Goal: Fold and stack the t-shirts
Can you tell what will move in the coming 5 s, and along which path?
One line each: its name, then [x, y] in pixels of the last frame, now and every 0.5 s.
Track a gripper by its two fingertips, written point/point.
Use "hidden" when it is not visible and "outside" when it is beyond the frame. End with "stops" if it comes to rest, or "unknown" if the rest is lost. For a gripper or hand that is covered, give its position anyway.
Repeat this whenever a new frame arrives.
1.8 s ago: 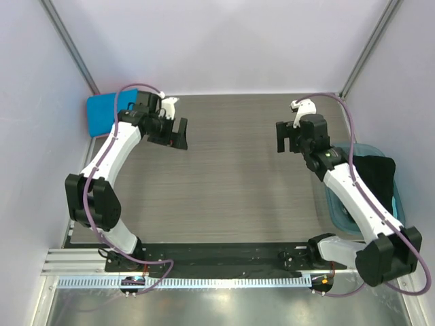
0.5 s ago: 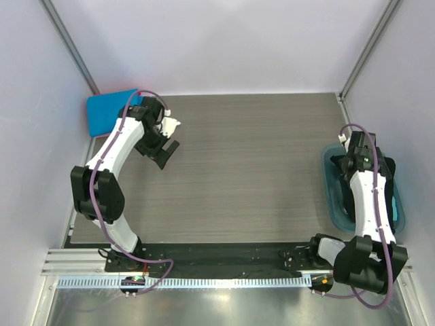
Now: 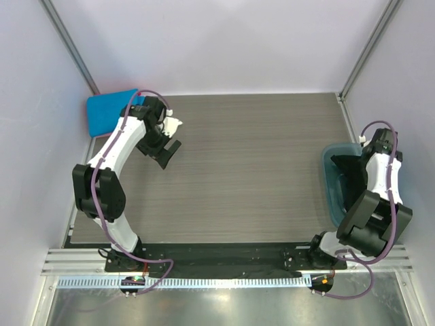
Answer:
black t-shirt with blue star: [368, 187] [382, 137] [296, 159] [237, 173] [237, 173] [237, 173] [237, 173] [229, 162] [240, 156] [255, 158] [256, 158]
robot's left gripper: [148, 155]/[165, 167] [149, 150]/[167, 162] [155, 129]/[174, 135] [156, 132]/[176, 136] [148, 144]/[167, 148] [146, 142]/[165, 147] [145, 141]/[165, 146] [146, 137]/[165, 141] [156, 125]/[173, 129] [192, 160]/[201, 164] [214, 156]/[223, 160]
robot's right gripper: [378, 189]/[380, 189] [408, 129]/[408, 129] [299, 127]/[299, 127] [269, 122]/[276, 115] [229, 192]/[230, 183] [228, 201]/[229, 192] [235, 200]/[236, 194] [229, 143]/[229, 143] [271, 90]/[271, 90] [294, 118]/[294, 118] [295, 119]/[295, 119]

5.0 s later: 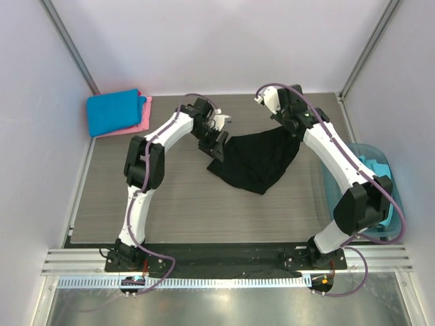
black t-shirt with blue star: [256, 158] [254, 158] [235, 123] [232, 143] [230, 158] [230, 158] [230, 158] [229, 157] [229, 154] [235, 151] [235, 150]
robot's left gripper: [215, 157]/[223, 161] [218, 160]/[218, 160] [168, 126]/[168, 126] [165, 138]/[165, 138] [158, 117]/[170, 129] [153, 131]/[166, 142] [150, 133]/[163, 143] [150, 134]/[163, 144] [151, 134]/[164, 145] [179, 153]/[188, 166] [194, 159]/[202, 170]
robot's right gripper: [296, 119]/[296, 119] [300, 119]/[300, 119] [313, 115]/[313, 115] [295, 145]/[295, 145] [297, 153]/[305, 150] [274, 187]/[277, 179] [271, 182]/[272, 174] [270, 189]/[270, 182] [263, 140]/[263, 140] [263, 120]/[263, 120] [268, 109]/[268, 109]

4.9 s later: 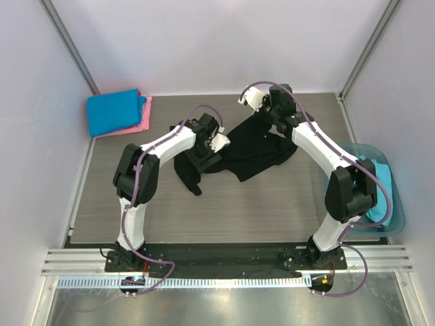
black t-shirt with blue star: [235, 150] [235, 149] [235, 148] [236, 146] [237, 141] [238, 158] [234, 180] [231, 185] [231, 182] stops
robot's left gripper: [193, 161]/[201, 172] [197, 133]/[204, 141] [194, 141]/[201, 148] [195, 147]/[196, 148] [177, 142]/[177, 142] [140, 149]/[140, 149] [145, 164]/[145, 164] [148, 127]/[160, 135] [167, 181]/[175, 195] [172, 191]/[180, 203] [177, 194]/[182, 202]
robot's right gripper: [268, 109]/[268, 109] [274, 112]/[274, 112] [278, 109]/[278, 109] [279, 102]/[279, 102] [291, 101]/[291, 101] [317, 107]/[317, 107] [300, 115]/[300, 115] [295, 113]/[295, 113] [294, 115]/[294, 115] stops

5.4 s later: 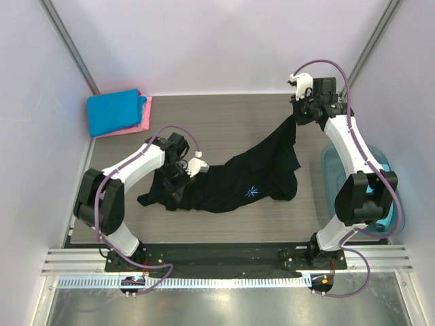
black t-shirt with blue star: [231, 181] [233, 177] [238, 164] [231, 176] [227, 193] [226, 188] stops
robot's left gripper: [179, 200]/[180, 201] [174, 169]/[174, 169] [135, 156]/[135, 156] [96, 136]/[96, 136] [138, 148]/[138, 148] [141, 144]/[141, 144] [144, 139]/[144, 139] stops
robot's right gripper: [295, 117]/[295, 117] [302, 114]/[302, 114] [331, 107]/[331, 107] [356, 125]/[356, 125] [299, 148]/[299, 148] [282, 117]/[290, 115] [300, 146]/[305, 146] [297, 167]/[303, 167] [297, 171]/[304, 171] [295, 174]/[300, 175] [297, 174]/[297, 174]

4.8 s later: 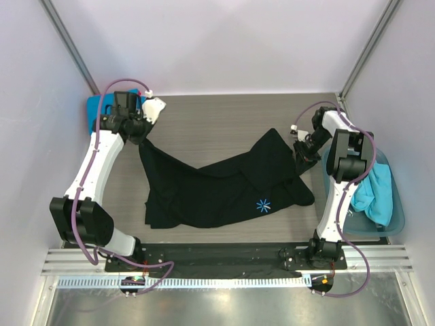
black t-shirt with blue star: [225, 187] [225, 187] [222, 183] [205, 162] [202, 164] [204, 170] stops
robot's left gripper: [143, 138]/[143, 138] [142, 136]/[142, 136] [139, 132]/[139, 132] [129, 96]/[129, 96] [138, 110]/[138, 110] [148, 135]/[148, 135] [148, 138]/[148, 138] [149, 135]/[149, 135] stops
robot's right gripper: [296, 174]/[298, 174] [300, 155]/[300, 155] [304, 134]/[304, 134] [323, 69]/[323, 69] [308, 80]/[317, 78] [279, 117]/[285, 121] [269, 137]/[274, 135] [280, 142]/[284, 136] [274, 141]/[276, 135] [267, 136]/[268, 131] [268, 143]/[269, 137]

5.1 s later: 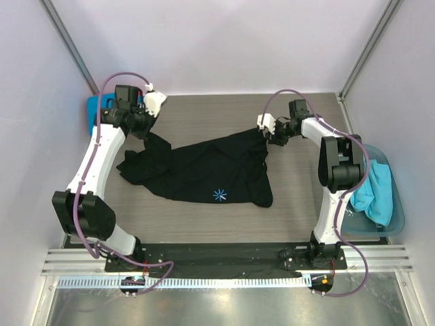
black t-shirt with blue star: [204, 170] [204, 170] [204, 168] [212, 154] [228, 133] [228, 145] [225, 166] [233, 146] [225, 123] [237, 139] [245, 153]
robot's left gripper: [148, 133]/[148, 133] [149, 133]/[149, 133] [150, 130]/[150, 130] [134, 92]/[134, 92] [104, 72]/[104, 72] [69, 86]/[69, 86] [14, 89]/[14, 89] [98, 57]/[98, 57] [68, 59]/[68, 59] [34, 69]/[34, 69] [83, 58]/[83, 58]
robot's right gripper: [268, 143]/[269, 137] [265, 142]/[266, 138] [265, 134]/[265, 134] [280, 80]/[280, 80] [322, 45]/[322, 45] [401, 49]/[401, 49] outside outside [394, 4]/[394, 4] outside outside

